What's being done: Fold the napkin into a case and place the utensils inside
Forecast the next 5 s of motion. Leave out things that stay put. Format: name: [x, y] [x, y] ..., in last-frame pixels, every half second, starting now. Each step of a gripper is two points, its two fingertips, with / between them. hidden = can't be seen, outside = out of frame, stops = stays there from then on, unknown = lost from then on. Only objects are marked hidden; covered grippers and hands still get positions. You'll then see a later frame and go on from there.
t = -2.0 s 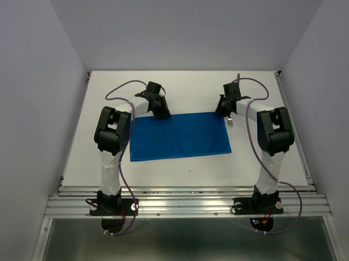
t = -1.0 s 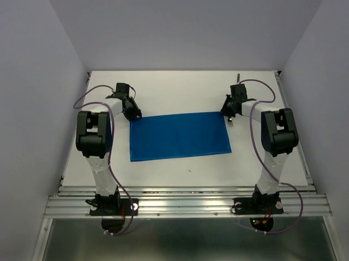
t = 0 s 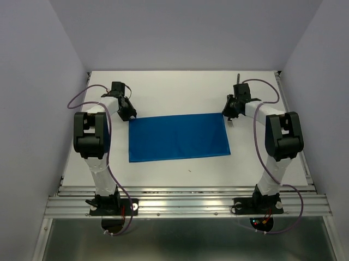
robot's left gripper: [131, 119]/[135, 117] [121, 122]/[130, 116] [122, 143]/[130, 138] [128, 141]/[135, 137] [131, 139]/[132, 138] [131, 139]/[131, 139] [133, 128]/[133, 128] [142, 120]/[142, 120] [159, 115]/[159, 115] [177, 122]/[177, 122] [188, 125]/[188, 125]
robot's right gripper: [223, 113]/[225, 115] [227, 109]/[233, 112] [228, 118]/[234, 121] [228, 119]/[234, 122] [228, 121]/[234, 124] [229, 124]/[236, 127] [224, 133]/[230, 136] [220, 135]/[221, 135] [212, 136]/[212, 136] [206, 136]/[206, 136] [204, 136]/[204, 136]

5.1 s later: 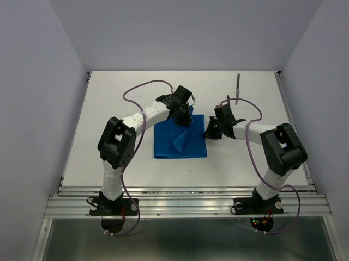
blue cloth napkin: [180, 135] [180, 135] [181, 135] [181, 135] [181, 135] [181, 135] [183, 135] [184, 135] [184, 135] [186, 135] [188, 135]
robot's left gripper: [190, 126]/[190, 126] [195, 128]/[195, 128] [197, 129]/[197, 129] [200, 129]/[200, 129] [202, 129]/[202, 129] [202, 129]/[202, 129] [198, 128]/[206, 126] [184, 127]/[192, 124] [179, 130]/[186, 128] stops
robot's right gripper: [204, 136]/[204, 136] [203, 136]/[203, 136] [202, 137]/[202, 137] [201, 136]/[201, 136] [201, 136]/[201, 136] [201, 136]/[201, 136] [206, 136]/[208, 137] [212, 131]/[218, 132] [204, 133]/[212, 134] [206, 136]/[208, 137] [209, 134]/[209, 134]

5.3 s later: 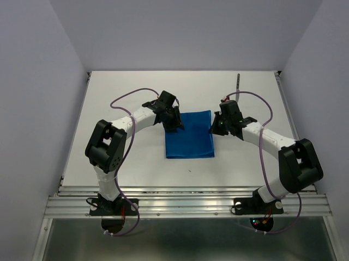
blue cloth napkin: [189, 135] [193, 140] [194, 140] [192, 140] [187, 137] [183, 134] stops
robot's left gripper: [177, 131]/[184, 129] [177, 131]/[183, 129] [162, 144]/[173, 140] [163, 153]/[169, 151] [166, 155]/[166, 155] [162, 150]/[167, 148] [158, 124]/[159, 123] [159, 120]/[161, 119] [160, 120]/[161, 119] [161, 114]/[162, 113] [164, 145]/[165, 145]
robot's right gripper: [210, 131]/[210, 131] [216, 145]/[218, 145] [216, 150]/[222, 151] [214, 149]/[219, 150] [207, 139]/[208, 139] [205, 134]/[211, 135] [201, 118]/[203, 118] [195, 111]/[197, 112] [198, 112]/[200, 112] [204, 116]/[206, 116] [206, 143]/[208, 143]

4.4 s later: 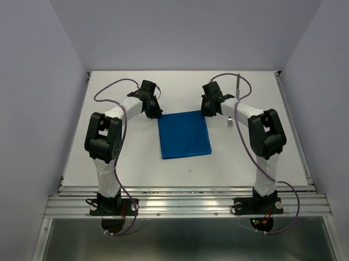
robot's left gripper: [160, 117]/[161, 117] [163, 138]/[164, 138] [165, 153]/[166, 153] [166, 150]/[166, 150] [165, 157]/[165, 157] [163, 154]/[165, 153] [162, 154]/[164, 153] [161, 146]/[164, 145] [152, 137]/[155, 135] stops
robot's right gripper: [202, 114]/[204, 115] [205, 136]/[207, 136] [207, 146]/[208, 146] [211, 142]/[214, 143] [210, 147]/[214, 148] [209, 149]/[213, 150] [211, 148]/[211, 148] [206, 138]/[206, 138] [184, 125]/[184, 125] [172, 118]/[172, 118] [169, 120]/[169, 120]

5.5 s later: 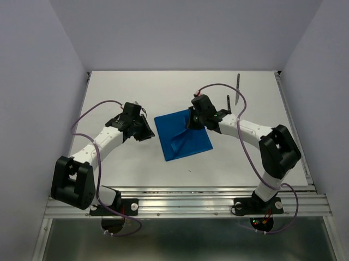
robot's right gripper: [186, 126]/[186, 126] [206, 140]/[212, 141] [205, 140]/[211, 141] [196, 145]/[206, 149] [193, 143]/[203, 148] [195, 134]/[205, 137] [201, 135]/[212, 139] [194, 138]/[207, 144] [192, 138]/[205, 144] [194, 131]/[206, 137] [203, 129]/[216, 134]

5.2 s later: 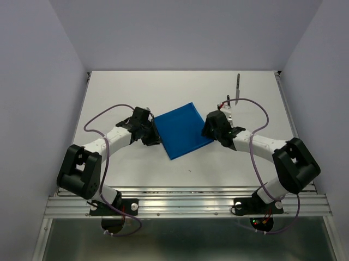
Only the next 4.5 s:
blue cloth napkin: [183, 131] [185, 135] stops
robot's left gripper: [159, 143]/[162, 141] [167, 149]/[170, 148] [165, 149]/[168, 148] [163, 147]/[166, 146] [163, 146]/[166, 145] [163, 146]/[166, 145] [163, 146]/[166, 145] [163, 146]/[166, 145] [163, 146]/[166, 145] [161, 143]/[164, 142]
robot's right gripper: [203, 130]/[211, 132] [203, 135]/[206, 136] [206, 150]/[209, 151] [210, 151]/[216, 153] [211, 154]/[215, 156] [211, 155]/[214, 156] [212, 154]/[215, 155] [214, 154]/[214, 154] [210, 146]/[210, 146] [190, 129]/[190, 129]

